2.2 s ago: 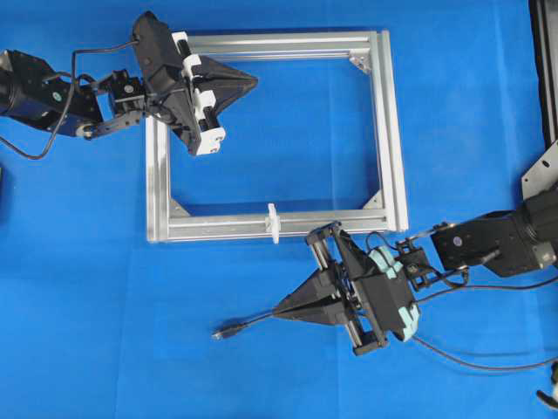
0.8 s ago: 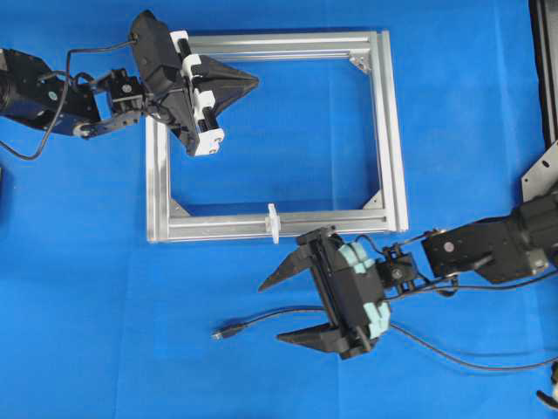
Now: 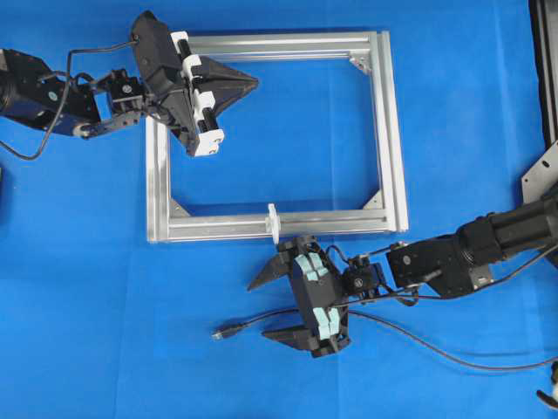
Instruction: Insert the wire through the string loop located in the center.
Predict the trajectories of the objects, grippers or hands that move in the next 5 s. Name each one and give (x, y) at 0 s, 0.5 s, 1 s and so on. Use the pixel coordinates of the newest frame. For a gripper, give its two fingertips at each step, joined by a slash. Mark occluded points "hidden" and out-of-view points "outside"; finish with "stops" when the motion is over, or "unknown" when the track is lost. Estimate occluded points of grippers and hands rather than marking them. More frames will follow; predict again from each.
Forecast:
black wire with plug: (384, 326) (384, 320) (385, 319) (386, 317) (387, 317) (387, 316) (387, 316) (387, 316) (401, 307) (425, 294) (433, 276)
robot's right gripper: (262, 341)/(249, 288) (255, 315)/(254, 310) (255, 313)/(255, 312) (260, 312)/(260, 310) (261, 311)/(261, 310) (263, 311)/(262, 309) (262, 311)/(262, 309) (262, 311)/(262, 309) (278, 306)/(278, 304) (339, 289)/(338, 287) (343, 282)/(343, 281)

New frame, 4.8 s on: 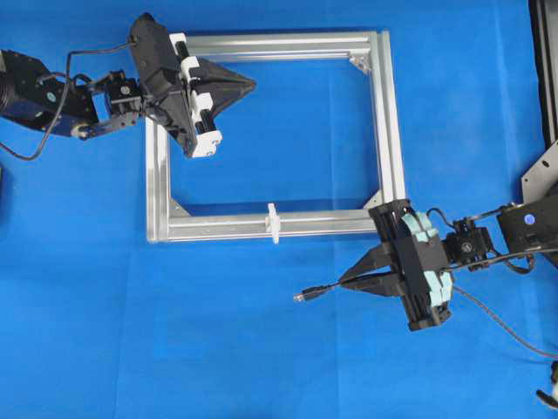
black wire with plug: (436, 290) (430, 258) (427, 241) (427, 241) (427, 242) (427, 242) (427, 242) (427, 242) (426, 241) (407, 250) (396, 254)
robot's right gripper: (344, 287)/(344, 285) (335, 243)/(334, 241) (332, 215)/(332, 214) (331, 215)/(331, 214) (331, 217)/(331, 215) (331, 217)/(331, 215) (331, 216)/(331, 215) (331, 217)/(331, 215) (330, 217)/(330, 215) (301, 225)/(301, 223) (279, 226)/(279, 224)

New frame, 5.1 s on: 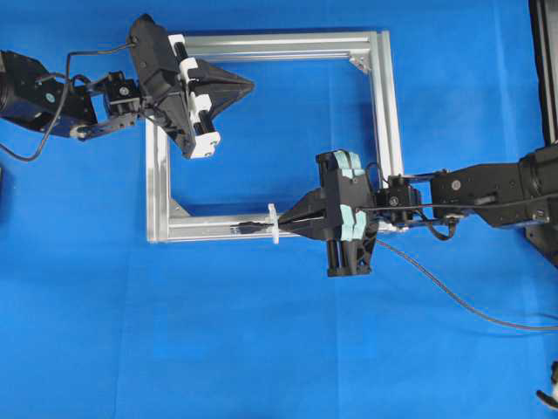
robot's left gripper: (247, 90)/(248, 94) (244, 146)/(245, 150) (238, 205)/(238, 209) (238, 207)/(238, 212) (240, 197)/(237, 254) (247, 201)/(244, 257) (246, 205)/(245, 258) (247, 205)/(245, 258) (247, 206)/(245, 257) (247, 227)/(246, 235) (247, 227)/(247, 236)

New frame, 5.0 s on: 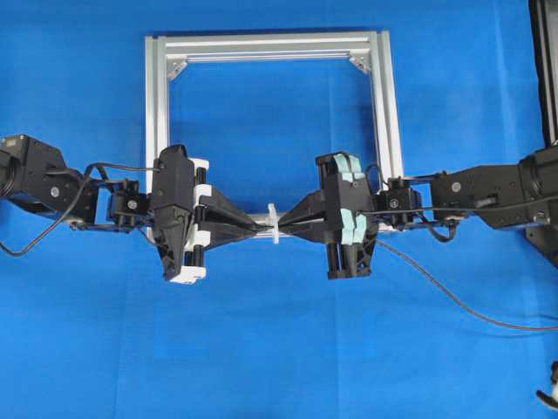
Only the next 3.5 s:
black wire with plug: (394, 256) (394, 256) (377, 267) (337, 275) stops
robot's left gripper: (247, 228)/(247, 236) (247, 227)/(247, 236) (209, 224)/(208, 233) (136, 220)/(135, 228) (123, 216)/(122, 225) (128, 196)/(123, 241) (134, 191)/(127, 248) (134, 188)/(125, 248)
robot's right gripper: (280, 231)/(280, 226) (282, 260)/(280, 200) (286, 260)/(285, 200) (287, 260)/(286, 200) (287, 260)/(286, 200) (287, 260)/(285, 200) (289, 260)/(287, 200) (301, 258)/(297, 192)

